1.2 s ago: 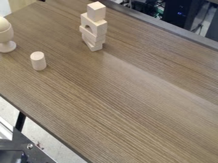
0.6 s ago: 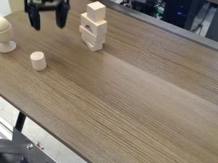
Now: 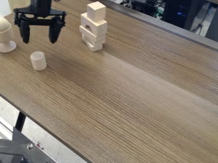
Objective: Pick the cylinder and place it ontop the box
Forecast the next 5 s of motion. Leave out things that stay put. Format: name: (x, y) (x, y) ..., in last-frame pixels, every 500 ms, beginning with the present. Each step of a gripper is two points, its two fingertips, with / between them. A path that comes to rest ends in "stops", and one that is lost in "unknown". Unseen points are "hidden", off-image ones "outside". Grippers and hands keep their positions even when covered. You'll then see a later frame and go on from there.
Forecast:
light wooden cylinder: (38, 61) (38, 61) (38, 61) (39, 60) (40, 59) (61, 23) (93, 5) hidden hidden hidden hidden
black robot gripper: (27, 43)/(53, 43) (22, 48)/(49, 44) (22, 56)/(49, 51) (27, 60)/(49, 55) (31, 58)/(48, 54) (50, 21)/(67, 15) outside outside outside outside outside

